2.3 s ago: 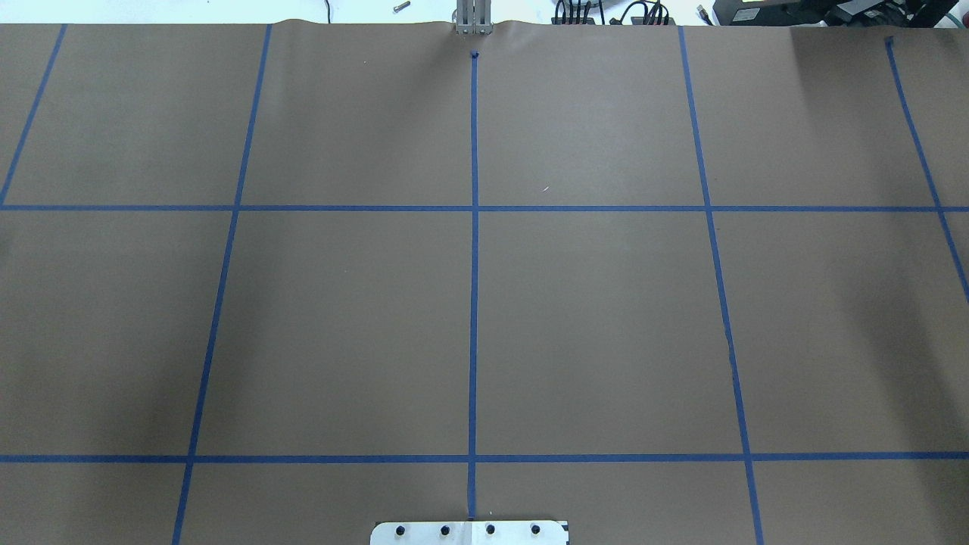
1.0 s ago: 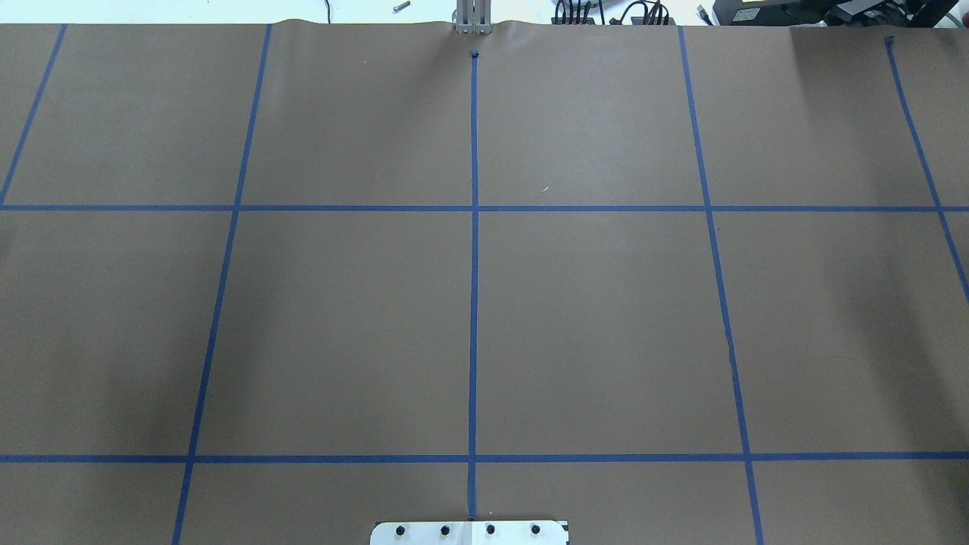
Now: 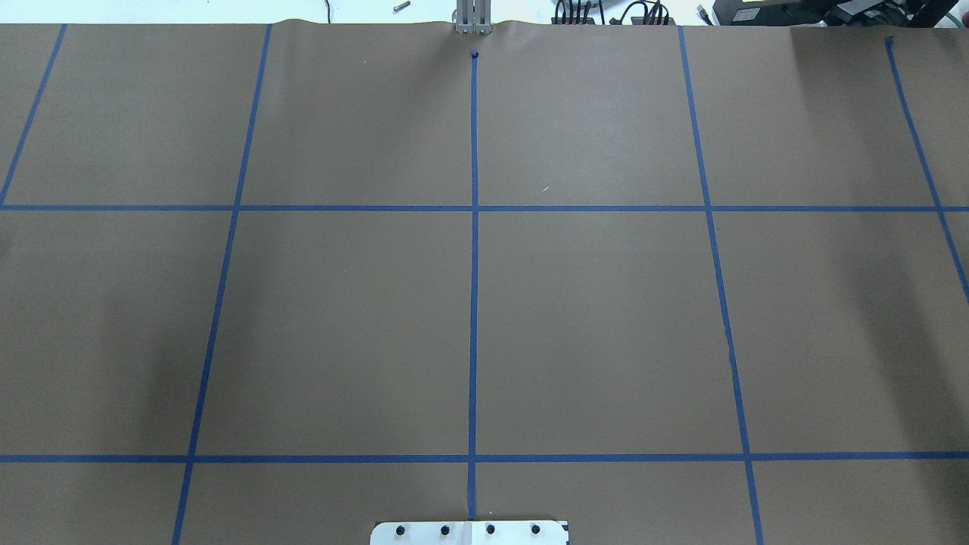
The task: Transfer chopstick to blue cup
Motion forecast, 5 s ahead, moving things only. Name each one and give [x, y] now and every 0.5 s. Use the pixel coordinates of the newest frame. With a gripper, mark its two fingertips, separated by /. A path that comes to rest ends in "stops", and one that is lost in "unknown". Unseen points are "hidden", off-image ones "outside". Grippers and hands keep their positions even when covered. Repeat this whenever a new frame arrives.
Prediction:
blue cup: hidden hidden hidden hidden hidden hidden [11, 198] [155, 218] [339, 243] [397, 263] [455, 284]
robot's left gripper: outside outside outside outside outside outside outside [109, 183]/[112, 184] [309, 240]/[312, 240] [447, 286]/[451, 286] [453, 292]/[456, 292]

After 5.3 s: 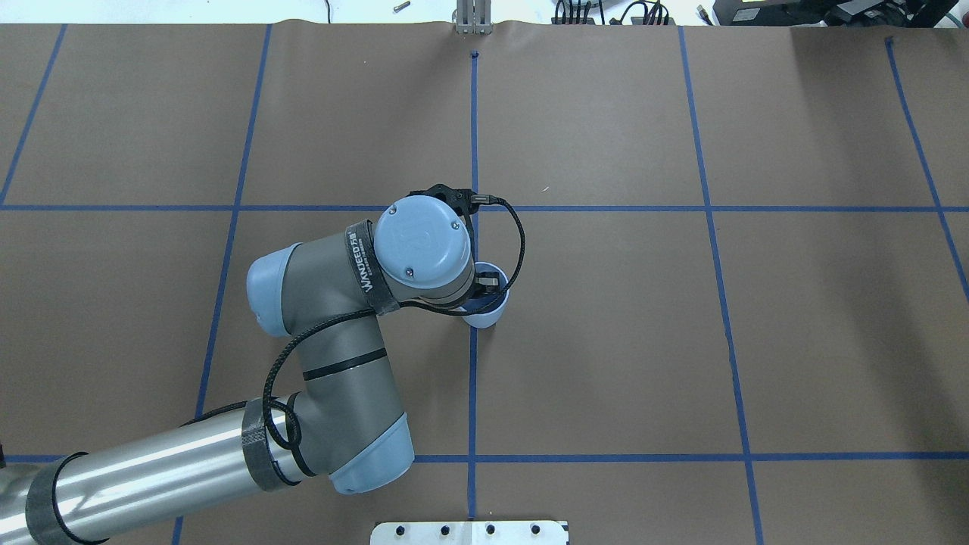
robot's left gripper: [454, 294]/[457, 294] [443, 283]/[477, 283] [350, 223]/[412, 226] [143, 146]/[197, 172] outside outside outside outside outside outside outside

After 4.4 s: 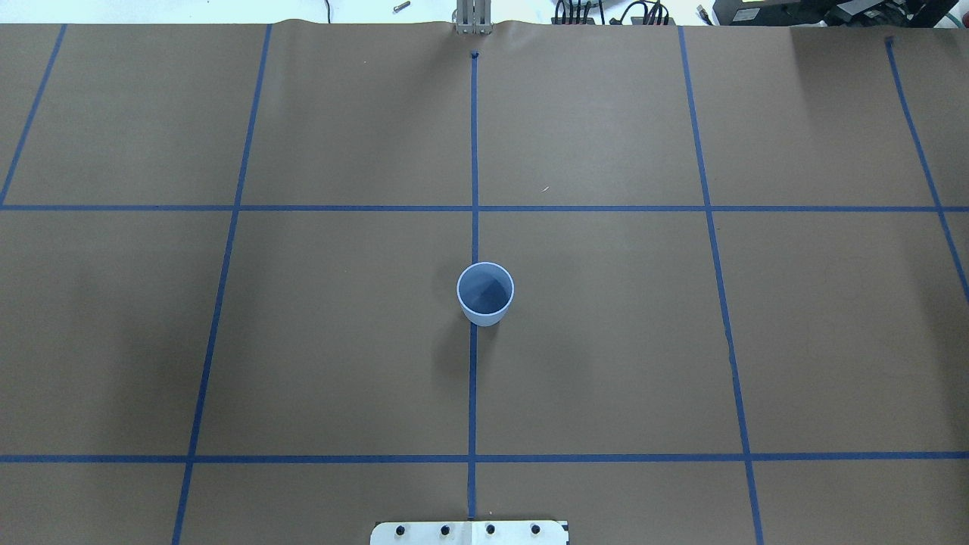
pink chopstick: hidden hidden hidden hidden hidden [601, 183] [555, 199] [515, 232] [512, 261] stops
robot's right gripper: outside outside outside outside [911, 90]/[916, 92] [701, 114]/[708, 118] [582, 138]/[587, 143] [556, 179]/[561, 184] [550, 203]/[554, 207] [534, 176]/[572, 202] [602, 110]/[670, 136]

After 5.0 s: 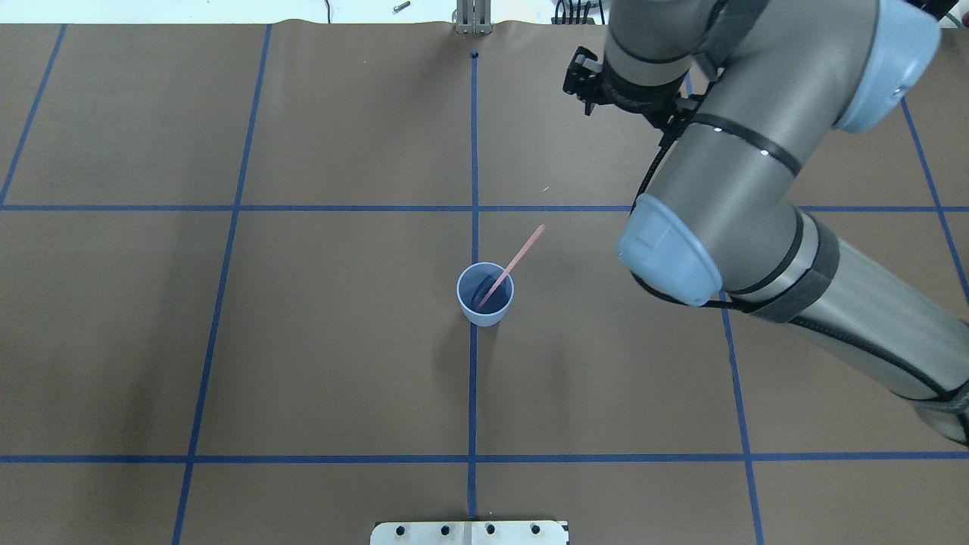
robot's right gripper: [594, 112]/[661, 140] [754, 105]/[826, 110] [941, 131]/outside outside outside outside outside outside stops

